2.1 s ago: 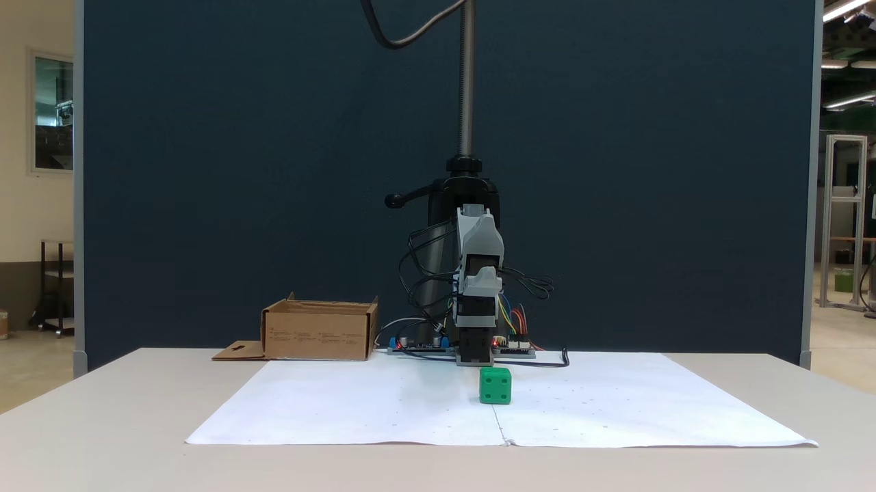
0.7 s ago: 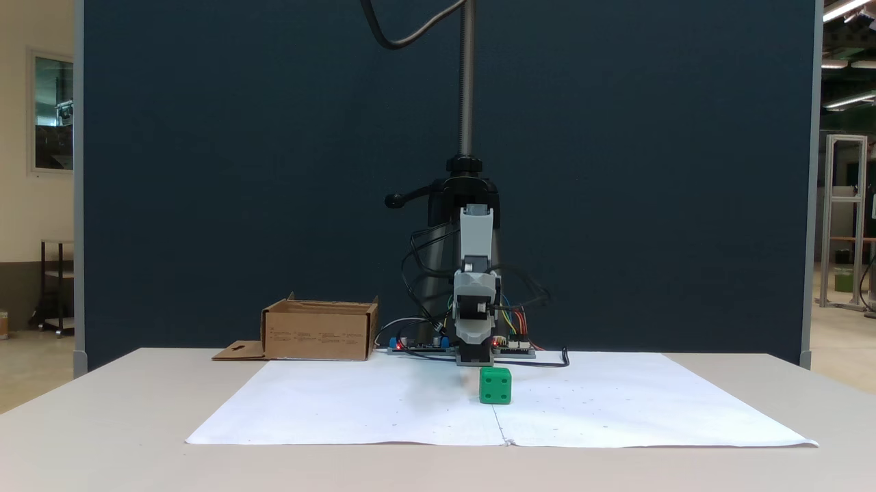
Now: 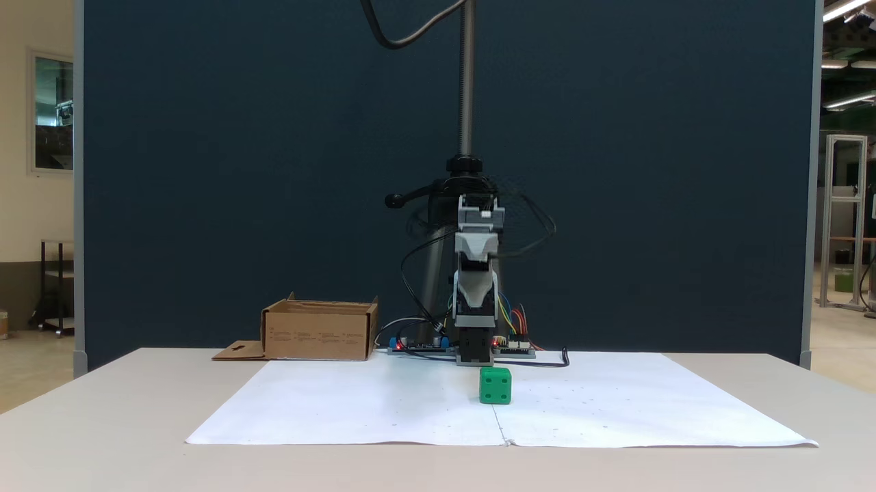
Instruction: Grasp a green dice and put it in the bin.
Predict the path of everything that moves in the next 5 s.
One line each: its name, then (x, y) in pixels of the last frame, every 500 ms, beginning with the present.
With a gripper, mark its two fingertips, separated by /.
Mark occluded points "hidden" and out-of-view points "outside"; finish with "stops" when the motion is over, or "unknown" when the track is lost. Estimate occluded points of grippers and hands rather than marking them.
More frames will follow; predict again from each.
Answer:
green dice: (495, 385) (495, 385) (495, 385) (495, 385) (495, 385) (495, 385) (495, 385) (495, 385) (495, 386) (495, 386) (479, 372)
gripper: (475, 180)/(477, 228) (475, 198)/(477, 242) (490, 265)/(487, 298) (498, 292)/(489, 319) (510, 322)/(498, 342) (517, 346)/(503, 361) (519, 364)/(505, 377) (521, 383)/(507, 394) (524, 399)/(510, 407) (521, 399)/(509, 407) (514, 403)/(507, 408)

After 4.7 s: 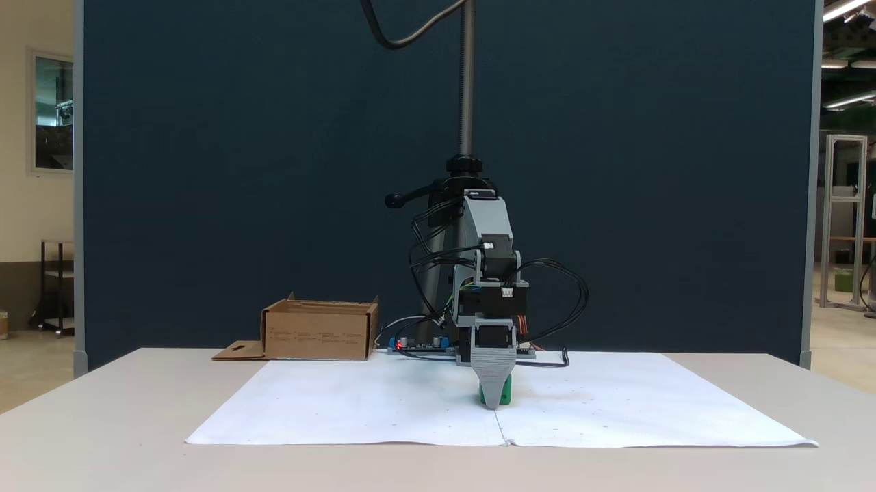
green dice: (495, 387) (468, 361) (369, 298) (311, 272) hidden hidden hidden hidden hidden hidden hidden
gripper: (517, 399)/(506, 407) (507, 401)/(501, 407) (330, 221)/(335, 246) (271, 196)/(275, 214) (271, 242)/(277, 262) (253, 198)/(259, 224) (303, 73)/(296, 115) (443, 138)/(441, 189) (468, 185)/(465, 233) (478, 238)/(476, 283) (481, 216)/(482, 258)

